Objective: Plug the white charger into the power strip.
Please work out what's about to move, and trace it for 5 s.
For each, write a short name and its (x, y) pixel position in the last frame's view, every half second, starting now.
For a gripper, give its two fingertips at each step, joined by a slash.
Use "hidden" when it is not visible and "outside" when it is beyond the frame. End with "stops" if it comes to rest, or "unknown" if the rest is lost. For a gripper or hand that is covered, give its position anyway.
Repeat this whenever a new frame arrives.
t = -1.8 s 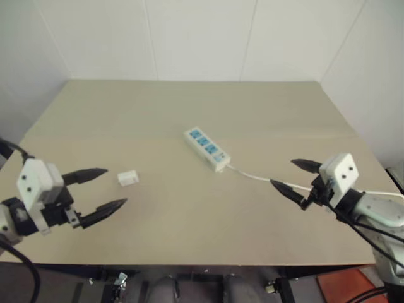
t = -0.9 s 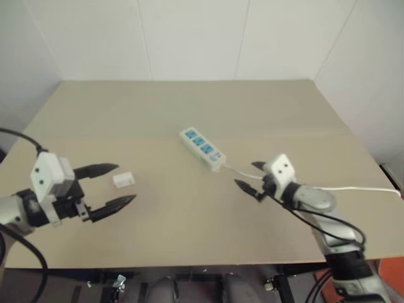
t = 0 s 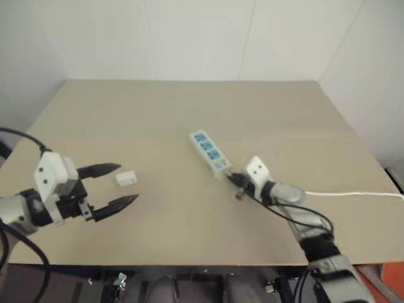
white power strip with blue sockets: (210, 154) (210, 182) (210, 181) (209, 181) (205, 181) (200, 181) (197, 180) (190, 187) (184, 200) stops
white charger: (127, 179) (124, 180) (125, 179) (124, 180) (123, 180) (120, 181) (118, 181) (116, 181) stops
left gripper: (122, 165)/(139, 194) (124, 165)/(141, 194) (123, 165)/(141, 194) (123, 167)/(139, 196) (122, 168)/(139, 197) (122, 166)/(138, 196) (121, 163)/(137, 193) (120, 156)/(131, 187) (112, 141)/(112, 174) (108, 131)/(102, 161) (108, 150)/(108, 172)
right gripper: (230, 173)/(227, 176) (239, 194)/(231, 204) (233, 183)/(218, 196) (228, 178)/(208, 192) (223, 180)/(204, 194) (218, 180)/(199, 194) (214, 179)/(197, 194) (209, 180)/(198, 200) (201, 186)/(197, 211) stops

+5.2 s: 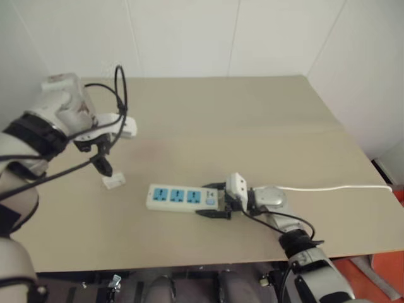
white power strip with blue sockets: (182, 198) (182, 200) (182, 202) (182, 203) (182, 203) (182, 204) (181, 206) (181, 208) stops
white charger: (114, 181) (114, 181) (114, 181) (114, 181) (115, 180) (133, 181) (163, 183) (193, 184) (194, 190) (193, 195) (194, 199)
left gripper: (109, 158)/(110, 176) (111, 164)/(114, 182) (113, 169)/(117, 188) (116, 173)/(122, 192) (116, 175)/(121, 186) (136, 175)/(141, 186) (169, 175)/(172, 187) (201, 175)/(203, 189) (202, 180)/(203, 194) (201, 186)/(203, 199) (201, 191)/(203, 203)
right gripper: (201, 187)/(195, 212) (201, 189)/(194, 214) (201, 192)/(194, 217) (201, 193)/(194, 218) (202, 193)/(194, 218) (202, 193)/(194, 218) (202, 194)/(194, 219) (201, 194)/(194, 220) stops

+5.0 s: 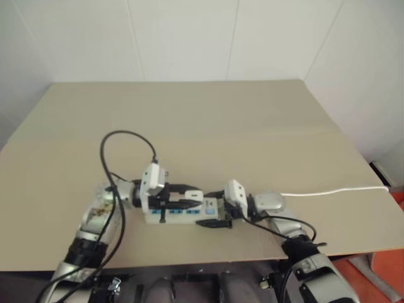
white charger: (194, 199) (193, 201) (194, 203) (195, 204) (194, 206) (193, 207) (191, 209) (191, 209) (195, 208) (200, 208) (199, 208)
left gripper: (201, 191)/(203, 203) (201, 193)/(202, 205) (202, 195)/(202, 207) (202, 196)/(203, 208) (201, 198)/(202, 210) (200, 199)/(201, 212) (198, 200)/(199, 214) (190, 188)/(192, 208) (170, 167)/(173, 198) (135, 175)/(147, 203) (107, 189)/(126, 213)
right gripper: (202, 196)/(195, 223) (202, 196)/(195, 223) (202, 196)/(195, 223) (202, 196)/(195, 223) (201, 196)/(195, 223) (200, 197)/(195, 223) (199, 198)/(194, 224) (199, 198)/(194, 224) (212, 198)/(207, 224) (249, 198)/(243, 223) (279, 196)/(269, 221)

